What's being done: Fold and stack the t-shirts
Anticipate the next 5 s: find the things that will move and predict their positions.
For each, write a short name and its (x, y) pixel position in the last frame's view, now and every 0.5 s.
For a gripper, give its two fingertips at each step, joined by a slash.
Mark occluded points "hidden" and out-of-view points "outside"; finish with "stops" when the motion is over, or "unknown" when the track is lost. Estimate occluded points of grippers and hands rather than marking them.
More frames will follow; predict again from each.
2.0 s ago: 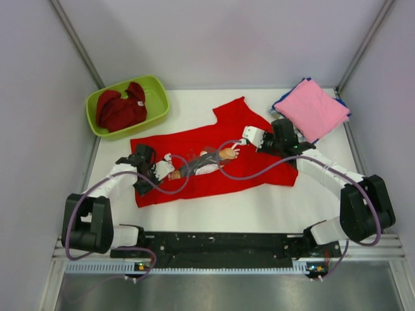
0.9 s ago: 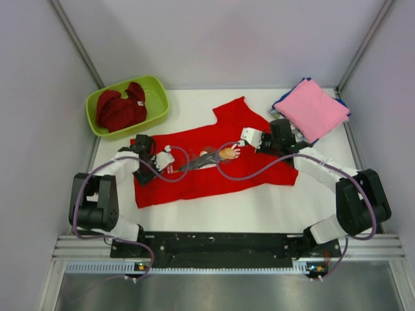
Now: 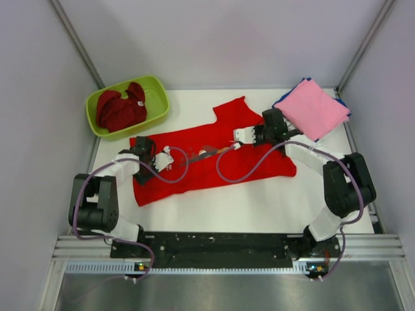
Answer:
red t-shirt with bear print: (215, 155) (214, 153) (214, 153) (214, 153) (216, 158) (219, 164) (216, 159) stops
robot's left gripper: (142, 182)/(142, 182) (141, 182)/(141, 182) (138, 180)/(138, 180) (136, 175)/(136, 175) (137, 189)/(137, 189) (139, 201)/(139, 201) (135, 178)/(135, 178) (137, 180)/(137, 180) (134, 176)/(146, 185) stops
robot's right gripper: (262, 129)/(262, 129) (259, 121)/(259, 121) (256, 123)/(256, 123) (267, 135)/(267, 135) (282, 162)/(282, 161) (287, 183)/(287, 182) (271, 149)/(271, 148) (266, 140)/(266, 140) (264, 120)/(273, 110) (236, 137)/(244, 133) (232, 149)/(236, 146)

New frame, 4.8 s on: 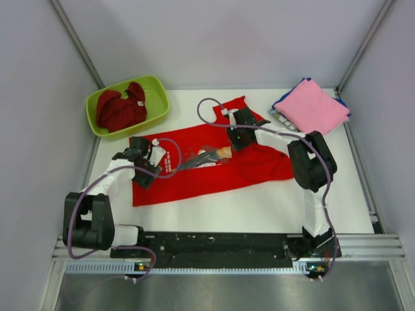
red t-shirt with bear print: (217, 157) (217, 157) (217, 156) (217, 156) (216, 156) (216, 156) (216, 156) (216, 156) (216, 156) (218, 161) (221, 170)
robot's left gripper: (134, 178)/(146, 186) (134, 178)/(146, 186) (134, 178)/(146, 187) (134, 179)/(146, 187) (138, 180)/(150, 188) (138, 188)/(149, 196) (137, 187)/(148, 196) (138, 182)/(149, 193) (143, 199)/(153, 210) (147, 202)/(147, 202) (145, 210)/(145, 210)
robot's right gripper: (233, 149)/(238, 147) (248, 144)/(253, 142) (258, 146)/(258, 146) (269, 122)/(272, 121) (272, 151)/(282, 151) (276, 153)/(277, 153) (277, 144)/(284, 144) (294, 156)/(304, 160) (290, 175)/(299, 181) (299, 173)/(299, 173) (303, 185)/(304, 186)

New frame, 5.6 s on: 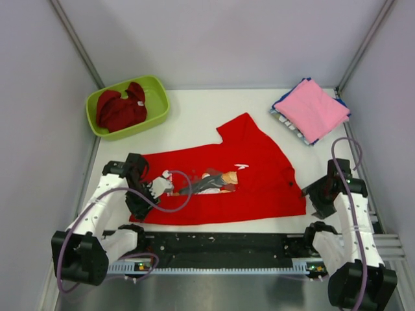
red t-shirt with bear print: (224, 181) (222, 182) (221, 182) (221, 182) (221, 182) (221, 185) (219, 193) stops
robot's left gripper: (140, 213)/(144, 220) (134, 169)/(143, 173) (124, 159)/(139, 162) (126, 160)/(140, 160) (136, 156)/(140, 156) (137, 157)/(137, 157) (138, 185)/(138, 185) (134, 188)/(134, 188) (133, 189)/(134, 190) (128, 170)/(137, 179) (216, 153)/(222, 164)
robot's right gripper: (304, 198)/(314, 213) (308, 139)/(323, 154) (256, 104)/(269, 108) (246, 114)/(256, 118) (242, 118)/(243, 119) (249, 127)/(249, 127) (268, 173)/(268, 173) (273, 175)/(273, 175) (275, 184)/(278, 185) (288, 172)/(295, 177) (280, 184)/(286, 189)

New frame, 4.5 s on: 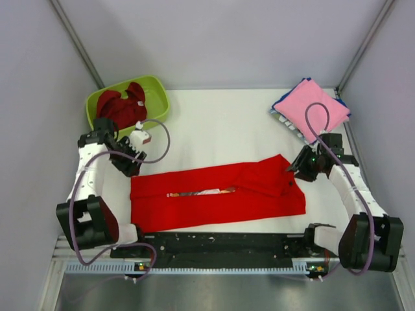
robot's left gripper: (130, 165)/(140, 174) (222, 155)/(227, 165) (245, 169)/(251, 175) (249, 172)/(250, 172) (244, 169)/(249, 174) (248, 174)/(248, 174) (248, 172)/(249, 173) (249, 172)/(249, 172) (245, 173)/(245, 173) (238, 168)/(238, 168) (235, 165)/(238, 169)
robot's right gripper: (287, 170)/(295, 175) (280, 185)/(286, 190) (280, 186)/(281, 187) (280, 186)/(280, 186) (280, 186)/(280, 187) (280, 186)/(281, 186) (280, 185)/(281, 185) (280, 186)/(281, 186) (280, 178)/(281, 178) (279, 163)/(279, 163) (278, 164)/(281, 165)

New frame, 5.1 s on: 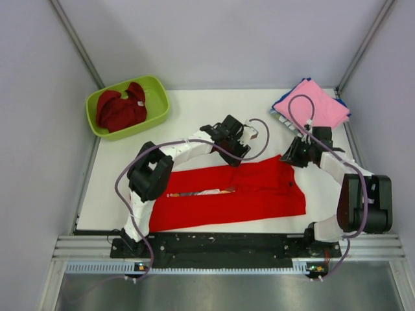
red t-shirt with bear print: (219, 194) (217, 191) (215, 187) (212, 179) (209, 171) (210, 164) (215, 161) (215, 161) (215, 160) (218, 158) (225, 149)
robot's left gripper: (233, 160)/(239, 166) (244, 176)/(246, 181) (235, 177)/(238, 185) (177, 160)/(180, 164) (154, 195)/(157, 198) (180, 195)/(182, 201) (177, 183)/(179, 192) (170, 203)/(168, 217) (169, 206)/(167, 218) (170, 210)/(170, 210) (187, 162)/(187, 162)
robot's right gripper: (281, 159)/(285, 162) (277, 163)/(277, 163) (261, 141)/(261, 141) (268, 125)/(270, 126) (277, 168)/(277, 168) (259, 119)/(260, 119) (255, 112)/(263, 110) (217, 223)/(210, 208) (216, 231)/(213, 226) (214, 224)/(214, 224) (228, 177)/(228, 177)

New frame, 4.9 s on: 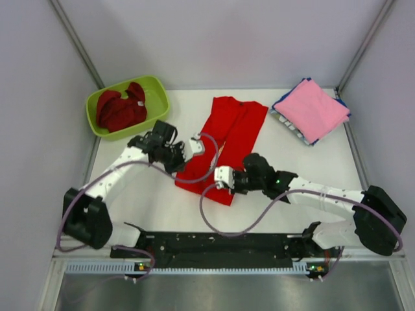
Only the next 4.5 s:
red t-shirt with bear print: (224, 150) (226, 145) (226, 143) (226, 143) (228, 141) (229, 142) (229, 145) (223, 160) (225, 172) (229, 168)
robot's left gripper: (183, 171)/(183, 171) (197, 144)/(197, 144) (201, 140)/(201, 140) (199, 113)/(205, 121) (193, 140)/(195, 152) (192, 164)/(190, 177) (188, 173)/(188, 173) (183, 174)/(183, 174) (197, 151)/(197, 151) (209, 142)/(209, 142)
robot's right gripper: (225, 184)/(225, 184) (241, 160)/(241, 160) (244, 152)/(245, 152) (258, 134)/(261, 131) (231, 177)/(233, 163) (235, 189)/(234, 179) (237, 185)/(237, 185) (243, 183)/(243, 182) (258, 160)/(258, 160) (263, 152)/(263, 152)

